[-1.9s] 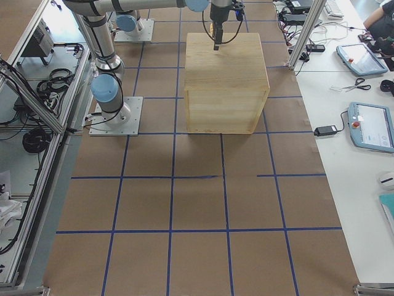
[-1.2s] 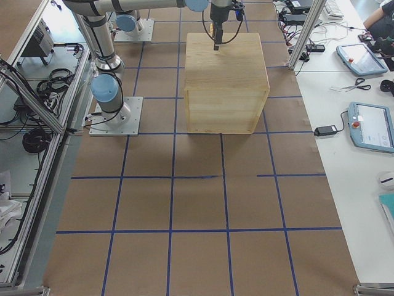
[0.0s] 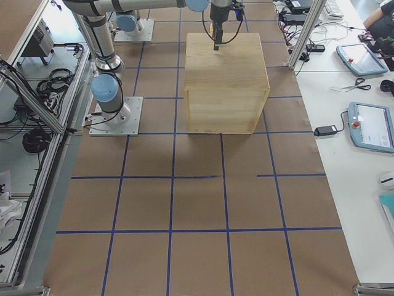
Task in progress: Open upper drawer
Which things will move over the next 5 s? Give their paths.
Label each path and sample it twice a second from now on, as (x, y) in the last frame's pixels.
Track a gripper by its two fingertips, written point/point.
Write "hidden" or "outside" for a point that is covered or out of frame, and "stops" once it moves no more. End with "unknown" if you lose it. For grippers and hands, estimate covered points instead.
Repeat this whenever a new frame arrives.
robot's left gripper: outside outside outside/(221, 4) (221, 10)/(222, 16) (224, 24)/(224, 28) (222, 33)/(223, 38) (222, 38)/(222, 43) (221, 41)/(222, 46) stops

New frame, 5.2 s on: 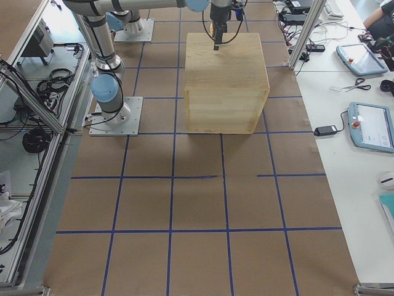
wooden upper drawer: hidden hidden hidden hidden (223, 56) (223, 53) (223, 51) (223, 48) (223, 46) (223, 45) (223, 43)
robot's left gripper: (224, 40)/(224, 46) (224, 40)/(224, 46) (226, 38)/(226, 44) (228, 36)/(228, 42) (230, 33)/(230, 39) (230, 32)/(230, 39) (231, 30)/(231, 37) (232, 28)/(231, 34) (232, 26)/(231, 32) (232, 24)/(232, 30) (233, 22)/(232, 29)

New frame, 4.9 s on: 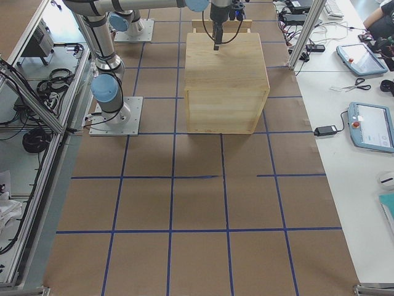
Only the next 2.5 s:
robot's left gripper: (233, 22)/(232, 29) (233, 21)/(233, 28) (234, 20)/(233, 27) (233, 15)/(232, 22) outside/(229, 4) outside

